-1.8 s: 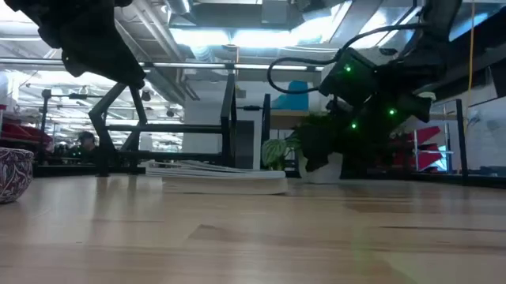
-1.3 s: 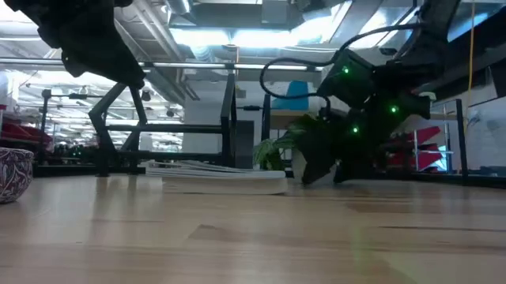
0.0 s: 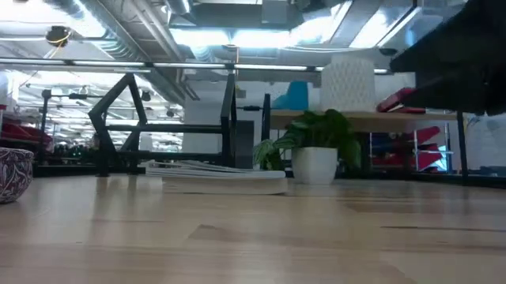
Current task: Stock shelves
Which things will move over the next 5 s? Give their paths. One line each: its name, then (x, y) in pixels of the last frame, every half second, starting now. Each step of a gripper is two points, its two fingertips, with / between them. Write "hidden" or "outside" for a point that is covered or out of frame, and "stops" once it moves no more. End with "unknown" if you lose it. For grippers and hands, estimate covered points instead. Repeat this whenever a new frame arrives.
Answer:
dark purple patterned tin: (4, 175) (6, 176) (9, 176) (54, 177) (99, 177) (144, 178) (155, 177) (215, 137) (431, 150) (399, 168) (378, 173)
left gripper: outside outside outside outside outside (120, 202)/(130, 181) (133, 197)/(142, 181) (103, 203)/(128, 192) (98, 202)/(122, 192) stops
right gripper: (391, 65)/(402, 102) (385, 78)/(397, 111) (379, 91)/(393, 120) (306, 113)/(313, 134) (234, 135)/(234, 148) (162, 158)/(154, 163) (146, 170)/(135, 181) (217, 125)/(206, 133) (423, 138)/(431, 151) (385, 168)/(414, 169) (361, 174)/(400, 173)

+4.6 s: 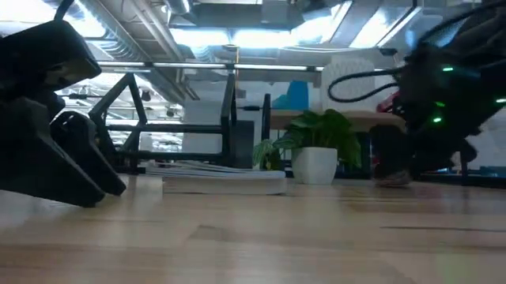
dark purple patterned tin: (393, 173) (375, 173) (371, 173) (367, 174) stops
left gripper: (99, 202)/(123, 192) (99, 202)/(123, 192) (76, 125)/(85, 115) (54, 48)/(47, 38) outside outside outside outside outside outside outside
right gripper: (377, 175)/(413, 174) (357, 174)/(397, 173) (346, 138)/(381, 141) (335, 103)/(365, 109) (332, 95)/(360, 101) (330, 91)/(359, 99) (328, 83)/(355, 94) (325, 58)/(346, 78) (323, 61)/(343, 80) (322, 71)/(342, 88) (321, 75)/(342, 91)

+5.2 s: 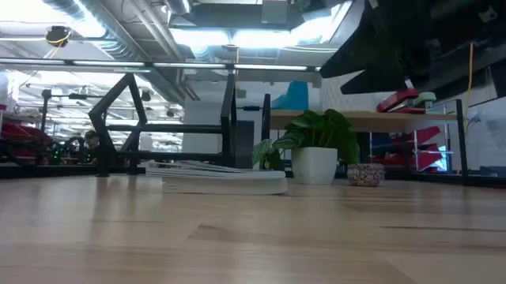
white patterned tin: hidden hidden (164, 121) (179, 139) (199, 144) (214, 131) (223, 149) (235, 174) (219, 181) (186, 179) (178, 178)
left gripper: outside outside (157, 125)/(194, 101) (173, 145)/(205, 114) (194, 150)/(219, 115) (212, 136)/(231, 103) (223, 131)/(235, 111) (213, 128)/(217, 102) (169, 136)/(171, 113) (157, 156)/(158, 142) (159, 167)/(166, 154)
right gripper: (321, 75)/(342, 91) (319, 71)/(340, 88) (323, 70)/(336, 95) (325, 70)/(334, 98) (325, 70)/(334, 99) (326, 70)/(334, 99) (326, 70)/(334, 99) (317, 89)/(329, 116) (291, 138)/(289, 161) (241, 168)/(226, 184) (211, 159)/(197, 168)

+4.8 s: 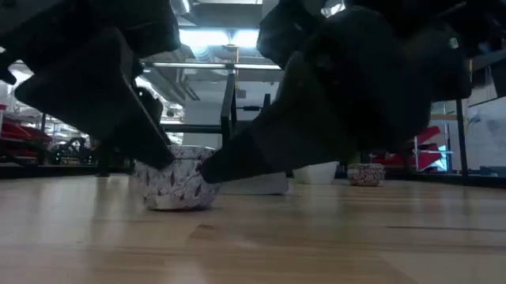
white patterned tin: (178, 177) (178, 179) (181, 180) (193, 176) (211, 166) (257, 129) (416, 134) (432, 167) (414, 175) (410, 173) (410, 173)
left gripper: (168, 166)/(174, 151) (146, 169)/(154, 157) (137, 178)/(144, 164) (164, 203)/(164, 177) (130, 206)/(145, 186) (102, 209)/(130, 192) (101, 209)/(129, 191) (102, 209)/(133, 189) (108, 209)/(137, 189) stops
right gripper: (217, 162)/(203, 174) (202, 154)/(187, 160) (189, 150)/(174, 152) (191, 156)/(176, 161) (206, 149)/(192, 155) (259, 110)/(249, 120) (407, 120)/(407, 129) (413, 164)/(446, 164) (395, 173)/(434, 170) (391, 172)/(429, 168) (389, 172)/(429, 167)

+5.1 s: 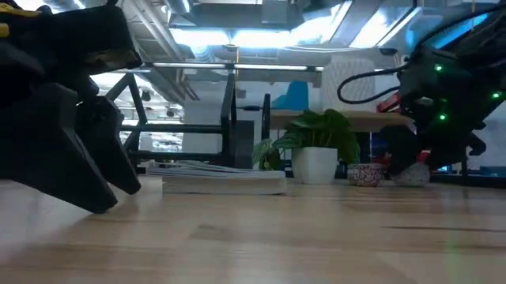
The Outsiders paperback book: (225, 185) (225, 185) (225, 185) (225, 185) (211, 184) (194, 182) (194, 182) (191, 182) (207, 180) stops
thin light blue notebook: (214, 170) (214, 170) (214, 170) (214, 170) (200, 169) (183, 169) (183, 169) (181, 169) (202, 162) (180, 62) (203, 52)
left gripper: (109, 209)/(138, 190) (109, 209)/(137, 191) (57, 205)/(89, 180) (116, 199)/(127, 176) (87, 179)/(97, 161) (36, 156)/(50, 144) (36, 155)/(51, 145) (52, 160)/(70, 148) (22, 177)/(55, 160) (2, 122)/(13, 112) (5, 103)/(28, 99)
right gripper: (389, 174)/(430, 167) (381, 154)/(407, 147) (347, 77)/(349, 108) (284, 144)/(299, 167) (215, 131)/(233, 153) (145, 98)/(164, 121) (228, 151)/(241, 166) (204, 166)/(213, 189) (212, 154)/(210, 172) (183, 4)/(177, 13) (212, 19)/(218, 22)

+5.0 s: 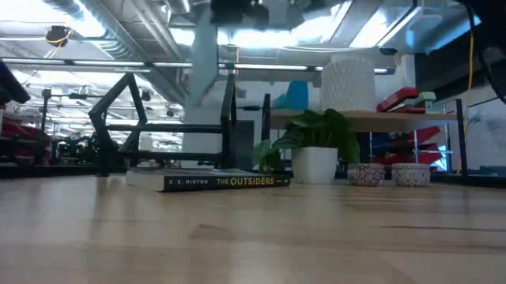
thin light blue notebook: (203, 52) (195, 85) (207, 97) (220, 110) (222, 114) (221, 117) (221, 118) (221, 118) (221, 116) (222, 112) (221, 111)
right gripper: (212, 19)/(218, 22) (204, 52)/(211, 54) (213, 62)/(219, 63) (221, 71)/(228, 72) (223, 75)/(229, 76) (222, 77)/(229, 78) (222, 78)/(229, 80) (222, 78)/(229, 80) (218, 77)/(230, 80) (212, 68)/(232, 73) (210, 54)/(231, 59)

